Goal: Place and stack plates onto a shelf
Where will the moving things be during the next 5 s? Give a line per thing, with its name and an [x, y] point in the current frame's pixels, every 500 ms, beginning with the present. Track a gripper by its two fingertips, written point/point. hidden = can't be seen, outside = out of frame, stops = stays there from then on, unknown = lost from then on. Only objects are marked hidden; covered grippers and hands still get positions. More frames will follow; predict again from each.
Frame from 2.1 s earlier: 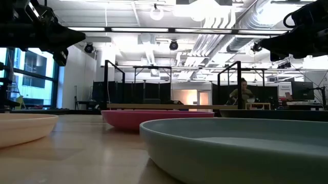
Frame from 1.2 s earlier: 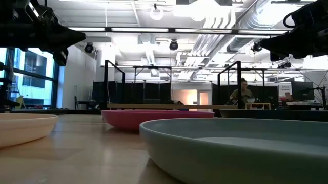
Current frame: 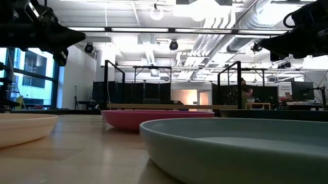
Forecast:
pale green plate: [246, 150] [246, 150] [246, 150] [246, 150] [246, 150] [246, 150] [246, 150] [246, 150] [247, 150] [237, 131] [191, 59]
robot's right gripper: [261, 45]/[261, 45] [261, 45]/[261, 45] [261, 45]/[261, 45] [261, 45]/[261, 45] [261, 45]/[261, 45] outside [224, 0]/[224, 4] [259, 30]/[270, 47] [303, 138]/[315, 139] [306, 120]/[307, 120] [205, 47]/[205, 47]

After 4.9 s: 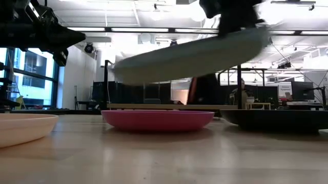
pale green plate: [192, 56] [190, 70] [188, 84] [189, 94] [192, 100] [193, 101] [193, 101] [194, 101] [199, 101] [202, 101] [202, 101]
robot's right gripper: [217, 42]/[218, 42] [192, 59]/[192, 59] [209, 66]/[209, 66] [211, 77]/[211, 77] [208, 74]/[214, 75] [173, 40]/[182, 48] [148, 71]/[155, 73] [157, 99]/[157, 99] [171, 97]/[171, 97] [168, 89]/[168, 89] [173, 101]/[173, 101]

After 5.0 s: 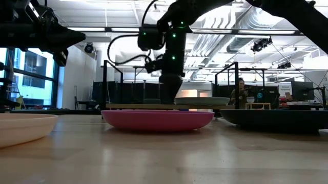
pale green plate: [202, 101] [209, 101] [209, 101] [209, 101] [209, 101] [209, 101] [209, 101] [206, 101] [203, 101] stops
robot's right gripper: [173, 101]/[173, 101] [180, 101]/[180, 101] [196, 57]/[196, 57] [257, 59]/[257, 59] [257, 99]/[257, 99] [247, 103]/[247, 103] [234, 103]/[234, 103] [230, 104]/[230, 104] [231, 101]/[231, 101] [237, 75]/[237, 75] [210, 19]/[210, 19]

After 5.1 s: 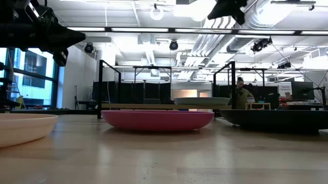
robot's right gripper: [208, 19]/[208, 19] [184, 58]/[184, 58] [183, 94]/[183, 94] [176, 100]/[176, 100] [172, 97]/[172, 97] [177, 66]/[177, 66] [190, 40]/[190, 40] [211, 38]/[211, 38] [243, 39]/[243, 39] [235, 14]/[235, 14] outside

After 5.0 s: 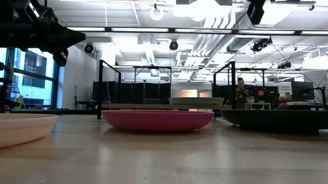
cream plate: [15, 129] [15, 129] [15, 129] [15, 129] [15, 129] [18, 129] [66, 110] [142, 79] [191, 72] [195, 84] [196, 90]
robot's left gripper: [86, 37]/[86, 37] [84, 21]/[84, 21] [83, 3]/outside [46, 34]/[39, 20] [8, 91]/outside outside [33, 87]/[33, 87] [147, 39]/[147, 39] [164, 79]/[164, 79] [171, 85]/[172, 84] [171, 82]/[176, 80]
robot's right gripper: outside outside outside outside [231, 17]/[231, 17] [237, 29]/[237, 29] [238, 29]/[238, 29] [233, 16]/[233, 16] [227, 1]/[227, 1] stops

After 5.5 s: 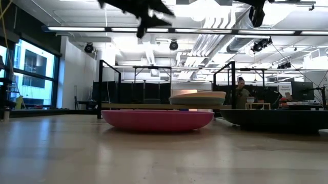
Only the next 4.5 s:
dark green plate: [281, 120] [281, 120] [281, 120] [281, 120] [281, 120] [282, 112] [273, 71] [220, 33] [195, 41] [192, 51]
robot's left gripper: [171, 23]/[174, 15] outside outside outside outside outside outside outside [137, 42]/[142, 24] [154, 54]/[161, 35]
robot's right gripper: outside [207, 23]/[207, 23] [233, 46]/[233, 46] outside outside [317, 125]/[323, 127] [294, 62]/[294, 62] [239, 43]/[239, 43] [223, 51]/[223, 51] [220, 55]/[220, 55]

